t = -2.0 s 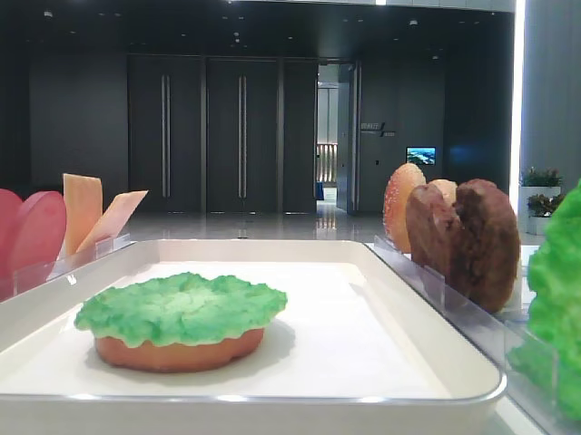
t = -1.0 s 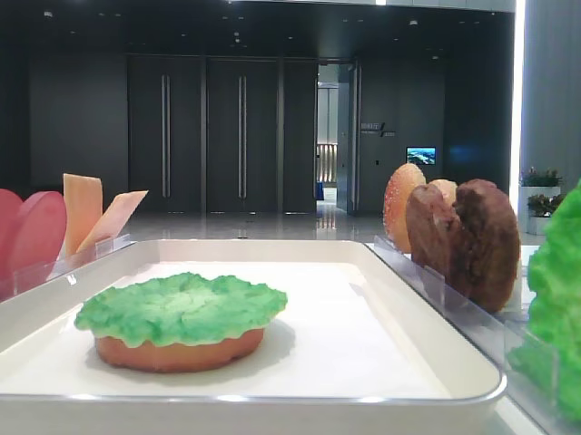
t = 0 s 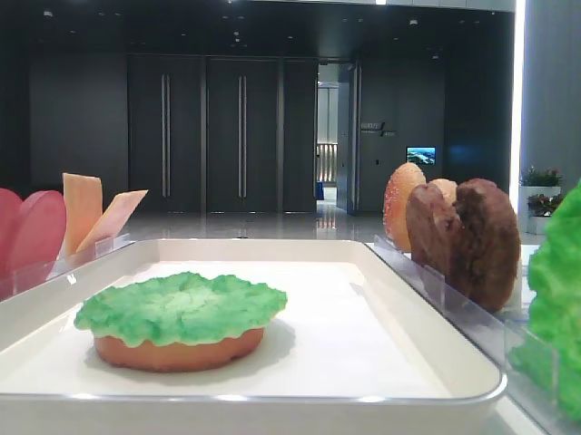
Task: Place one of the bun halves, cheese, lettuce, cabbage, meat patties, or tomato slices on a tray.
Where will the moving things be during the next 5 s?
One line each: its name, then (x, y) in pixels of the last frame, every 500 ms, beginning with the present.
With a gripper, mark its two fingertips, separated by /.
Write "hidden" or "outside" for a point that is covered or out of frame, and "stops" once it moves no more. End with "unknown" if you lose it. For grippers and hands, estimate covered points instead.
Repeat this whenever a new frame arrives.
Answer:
robot's left gripper: outside outside outside outside outside outside (26, 148)/(88, 145) (24, 174)/(86, 175) (20, 200)/(81, 203) (12, 217)/(73, 222) (27, 218)/(51, 220)

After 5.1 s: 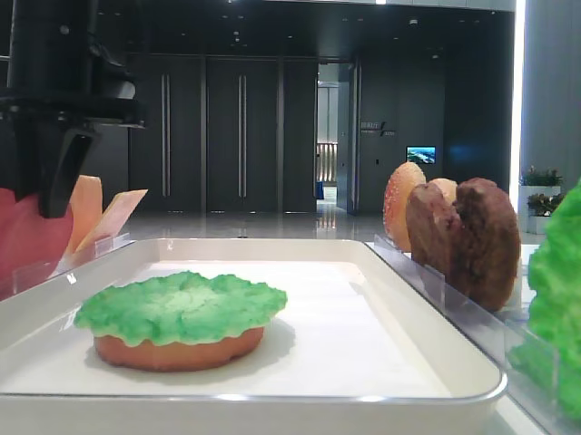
red tomato slice: (35, 243) (34, 243) (33, 243) (39, 234) (68, 190) (110, 130) (194, 144) (196, 189) (198, 256) (199, 261) (198, 261)
robot's left gripper: (30, 218)/(46, 220) (29, 218)/(37, 219) (28, 218)/(37, 219) (32, 214)/(40, 215) (57, 169)/(66, 169) (101, 101)/(109, 98) (168, 110)/(176, 102) (172, 163)/(179, 154) (173, 235)/(181, 227) stops

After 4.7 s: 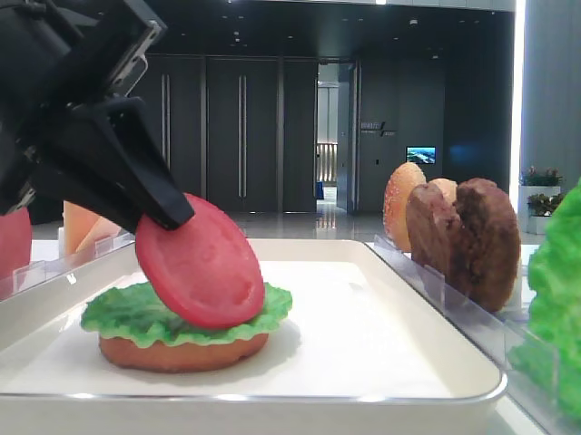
red tomato slice: (200, 260) (197, 262) (191, 269) (183, 287) (179, 299) stops
robot's left gripper: (176, 235)/(183, 228) (173, 238)/(180, 231) (164, 246)/(174, 237) (133, 270)/(175, 236) (124, 230)/(168, 202) (63, 143)/(106, 127) outside outside outside outside outside

